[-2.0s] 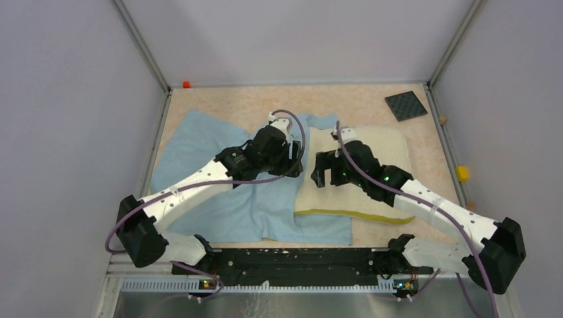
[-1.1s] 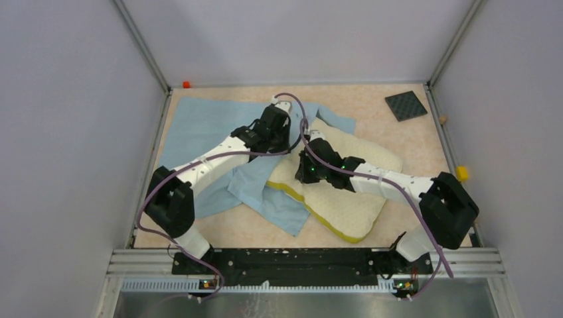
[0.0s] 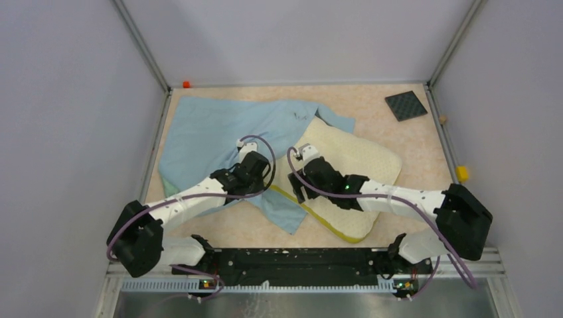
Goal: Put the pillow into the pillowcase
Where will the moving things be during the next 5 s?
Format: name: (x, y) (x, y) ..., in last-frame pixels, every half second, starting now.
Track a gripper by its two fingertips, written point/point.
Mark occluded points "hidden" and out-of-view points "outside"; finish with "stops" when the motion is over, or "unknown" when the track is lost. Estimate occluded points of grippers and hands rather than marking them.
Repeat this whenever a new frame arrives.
cream pillow with yellow stripe: (338, 180) (330, 175) (329, 171) (334, 175) (310, 193) (306, 190) (305, 190) (304, 189) (317, 177) (320, 174) (322, 173)
blue and green pillowcase: (239, 156) (239, 154) (235, 163) (244, 166) (270, 145) (276, 133) (276, 132) (276, 132) (274, 129) stops
robot's left gripper: (259, 184)/(259, 184) (270, 179)/(270, 179) (295, 158)/(295, 158) (321, 115)/(321, 115) (333, 132)/(352, 139) (282, 168)/(304, 181) (300, 180)/(302, 181) (325, 162)/(325, 162) (309, 161)/(327, 170) (285, 164)/(306, 176) (294, 166)/(294, 166)
robot's right gripper: (295, 190)/(312, 179) (296, 174)/(297, 173) (284, 143)/(285, 143) (290, 131)/(290, 131) (320, 154)/(320, 155) (326, 149)/(335, 157) (343, 148)/(357, 154) (331, 202)/(344, 208) (346, 194)/(347, 195) (352, 174)/(364, 183) (342, 193)/(354, 204)

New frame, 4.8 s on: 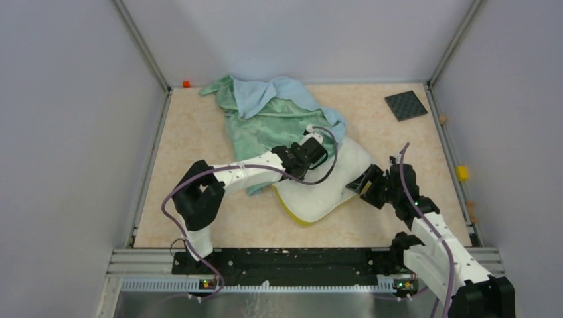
cream pillow with yellow stripe: (321, 174) (324, 172) (350, 146) (351, 128) (343, 119) (304, 152) (301, 161) (301, 162) (303, 161) (300, 133) (299, 83)
blue and green pillowcase: (274, 128) (276, 127) (290, 129) (326, 146) (354, 162) (350, 172) (352, 171) (352, 171) (353, 171) (343, 159) (325, 135)
robot's left gripper: (288, 166)/(296, 170) (307, 163)/(307, 163) (362, 134)/(362, 134) (397, 80)/(397, 80) (298, 108)/(298, 108) (273, 159)/(273, 159) (267, 178)/(267, 178) (267, 177)/(267, 177) (267, 176)/(267, 176) (268, 154)/(268, 154) (257, 42)/(257, 42)
robot's right gripper: (347, 186)/(360, 196) (342, 188)/(348, 196) (360, 132)/(360, 132) (407, 59)/(408, 59) (316, 93)/(317, 94) (290, 103)/(311, 102) (324, 160)/(345, 154) (332, 163)/(347, 158) (341, 163)/(348, 162) (341, 133)/(342, 133) (344, 68)/(345, 68)

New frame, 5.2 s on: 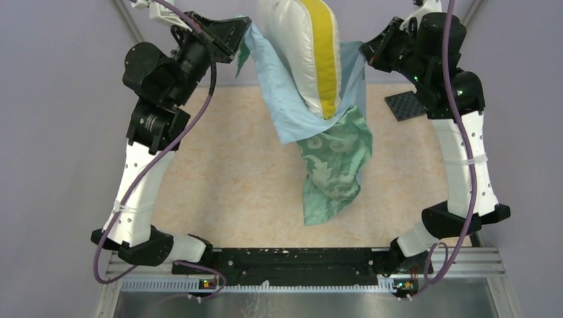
cream pillow with yellow stripe: (305, 51) (337, 58) (351, 55) (358, 60) (353, 65) (384, 81) (377, 81) (312, 151) (304, 164) stops
blue and green pillowcase: (317, 118) (341, 114) (341, 112) (344, 119) (358, 115) (374, 129) (376, 122) (348, 164) (341, 174) stops
robot's left gripper: (246, 16)/(246, 16) (286, 13)/(286, 13) outside outside outside (357, 24)/(357, 24) (347, 18)/(347, 18) (254, 153)/(254, 153) (228, 159)/(246, 151) (252, 148)/(266, 139) (270, 137)/(270, 137)
robot's right gripper: (360, 47)/(360, 47) (374, 39)/(374, 39) (381, 33)/(381, 33) (382, 43)/(382, 43) (400, 27)/(400, 27) (416, 26)/(417, 26) (431, 18)/(431, 18) (321, 141)/(321, 141) (311, 169)/(315, 169) (288, 133)/(304, 129) (294, 131)/(306, 127)

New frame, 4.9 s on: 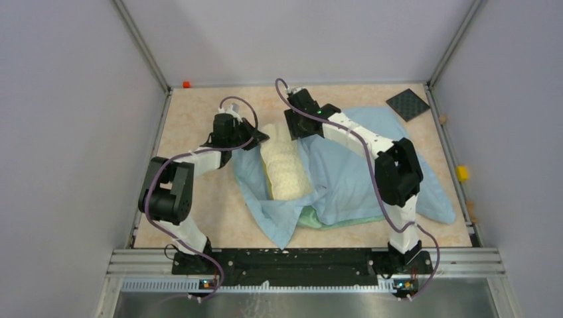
cream pillow with yellow stripe: (306, 164) (310, 166) (320, 168) (330, 168) (333, 171) (333, 172) (338, 169) (331, 169) (331, 168) (328, 166) (313, 161)
blue and green pillowcase: (341, 174) (348, 175) (354, 175) (359, 174) (359, 176) (357, 174) (350, 165) (347, 163) (347, 165) (343, 163) (326, 160)
robot's left gripper: (268, 137)/(268, 137) (275, 139)/(275, 139) (290, 140)/(290, 140) (297, 136)/(300, 130) (260, 141)/(271, 132) (262, 133)/(269, 130) (248, 114)/(248, 114) (237, 108)/(250, 100) (273, 139)/(288, 135) (289, 157)/(289, 157) (247, 152)/(247, 152)
robot's right gripper: (294, 135)/(306, 132) (299, 132)/(301, 131) (283, 111)/(283, 111) (277, 115)/(285, 114) (281, 127)/(299, 122) (290, 153)/(301, 147) (309, 131)/(309, 131) (285, 136)/(299, 132) (307, 119)/(324, 118) (342, 151)/(359, 151) (344, 151)/(361, 151)

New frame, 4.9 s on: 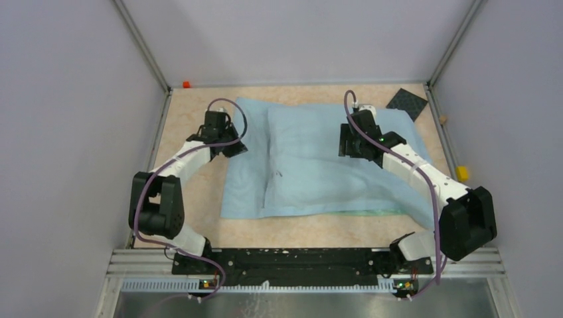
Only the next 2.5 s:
robot's left gripper: (247, 150)/(247, 150) (256, 154)/(261, 153) (270, 194)/(280, 193) (258, 177)/(276, 175) (255, 144)/(279, 146) (251, 144)/(276, 146)
robot's right gripper: (343, 150)/(361, 150) (360, 155)/(377, 158) (360, 156)/(376, 160) (348, 138)/(370, 142) (334, 136)/(358, 137) (338, 136)/(362, 137)

